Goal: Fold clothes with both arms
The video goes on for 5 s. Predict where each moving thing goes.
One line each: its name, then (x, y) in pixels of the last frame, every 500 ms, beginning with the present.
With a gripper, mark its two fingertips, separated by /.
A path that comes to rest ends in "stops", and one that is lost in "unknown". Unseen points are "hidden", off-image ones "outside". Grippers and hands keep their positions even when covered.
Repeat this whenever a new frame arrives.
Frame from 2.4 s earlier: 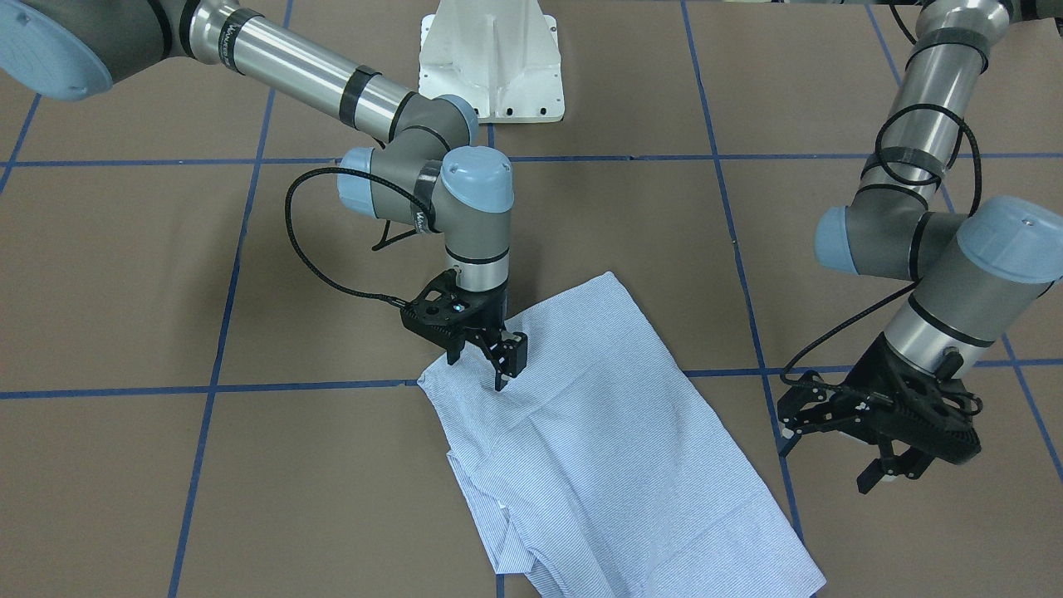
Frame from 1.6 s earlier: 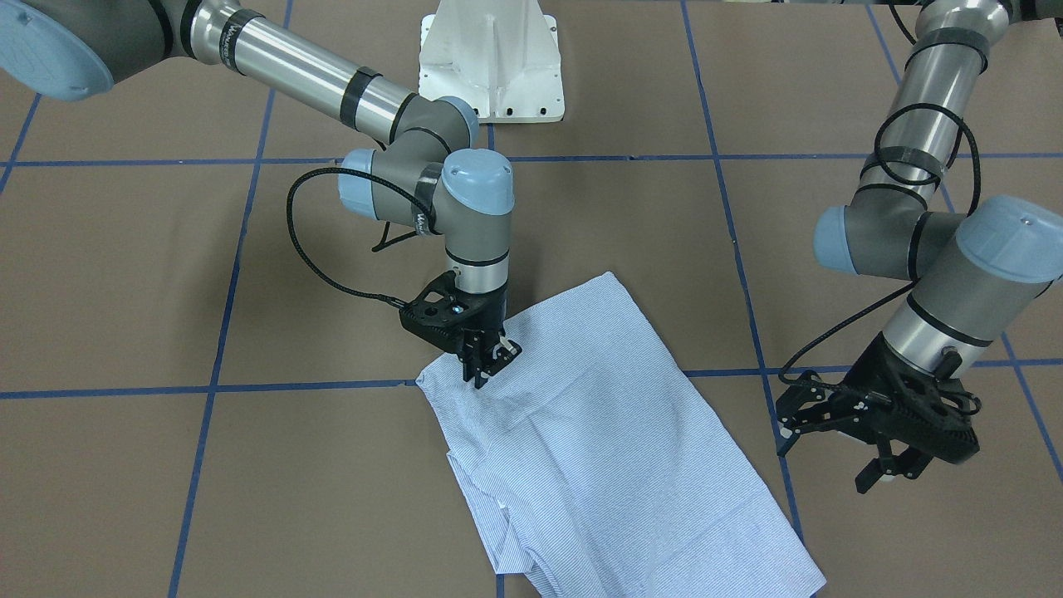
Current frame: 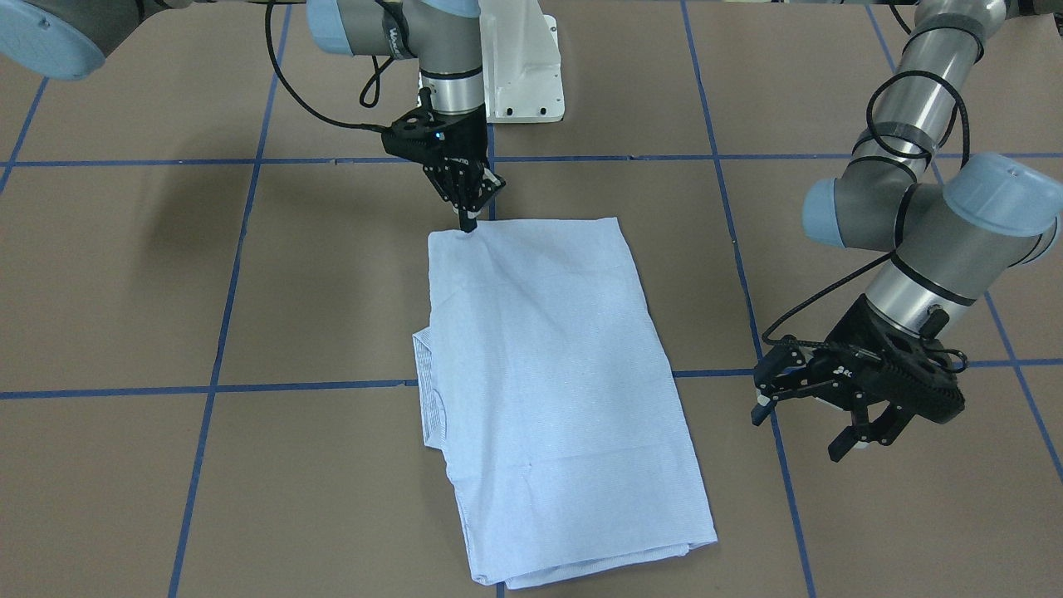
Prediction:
light blue striped shirt: (556, 404) (551, 395) (545, 386) stops
robot's left gripper: (828, 455)/(757, 421) (747, 369)/(686, 336) (687, 277)/(633, 247) (661, 227)/(612, 209) (632, 214)/(591, 206) (615, 224)/(581, 219) (603, 218)/(572, 214) (588, 212)/(571, 209) (573, 202)/(573, 202) stops
robot's right gripper: (469, 233)/(469, 233) (462, 212)/(453, 209) (467, 228)/(423, 218) (448, 243)/(396, 234) (444, 245)/(393, 237) (444, 245)/(393, 237) (444, 244)/(393, 236) (445, 244)/(394, 236) (444, 248)/(399, 234) (447, 251)/(406, 234) (452, 249)/(412, 231)

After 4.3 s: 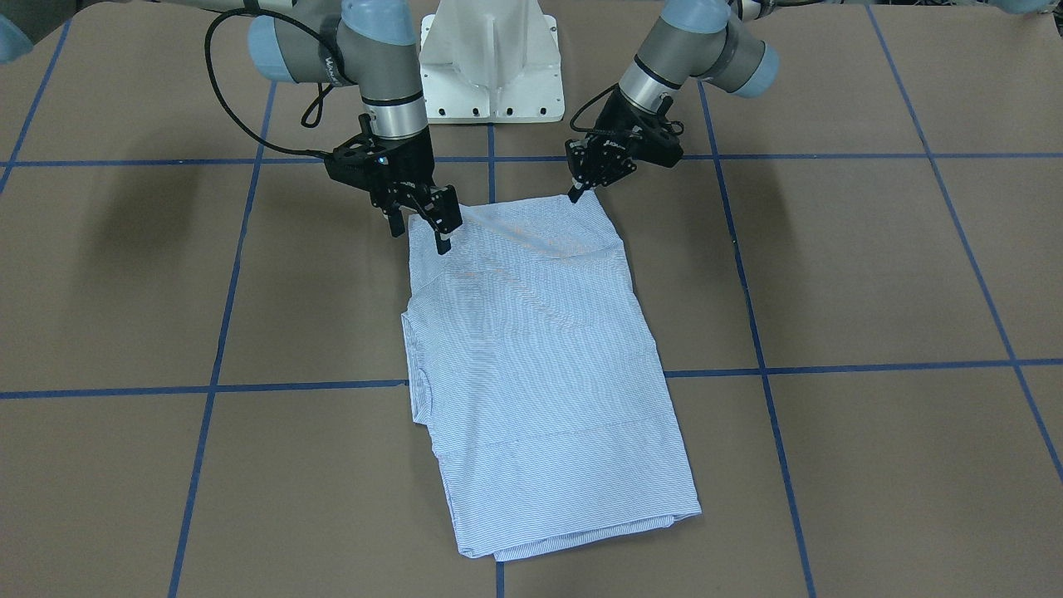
light blue striped shirt: (543, 382) (543, 382) (543, 382) (543, 382) (543, 377) (542, 361) (521, 306) (487, 226) (485, 247) (486, 283) (488, 292)
robot's left gripper: (572, 201)/(572, 201) (571, 199)/(571, 199) (571, 198)/(571, 198) (572, 198)/(571, 198) (571, 197)/(571, 197) (562, 177)/(562, 177) (548, 136)/(547, 135) (545, 69)/(545, 69) (536, 157)/(536, 156) (554, 289)/(553, 289) (574, 366)/(569, 366)
robot's right gripper: (444, 253)/(402, 237) (450, 249)/(409, 231) (461, 250)/(421, 231) (467, 249)/(433, 232) (460, 247)/(455, 244) (460, 239)/(460, 239) (435, 156)/(434, 156) (415, 97)/(414, 97) (435, 190)/(435, 189) (448, 302)/(447, 302) (446, 346)/(445, 345)

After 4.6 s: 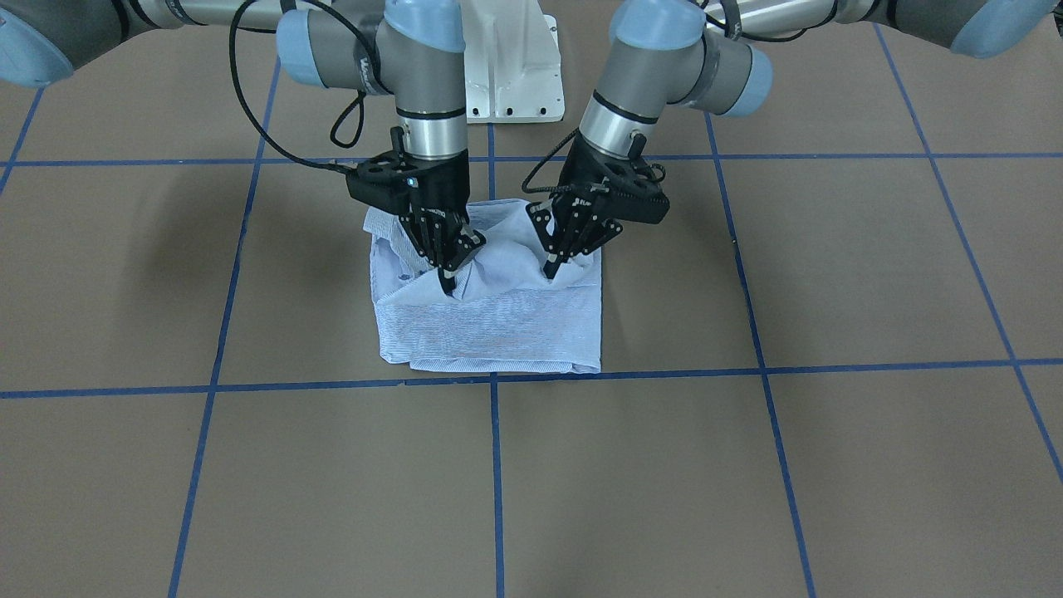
robot's left gripper: (557, 303)/(556, 303) (578, 369)/(567, 369) (615, 373)/(562, 363) (697, 333)/(634, 310) (844, 282)/(776, 256) (1037, 253)/(958, 227) outside/(1039, 202) outside outside/(1054, 162) outside outside
robot's right gripper: (449, 312)/(448, 312) (445, 348)/(444, 347) (454, 357)/(407, 342) (350, 315)/(279, 307) (144, 283)/(59, 290) outside outside outside stops

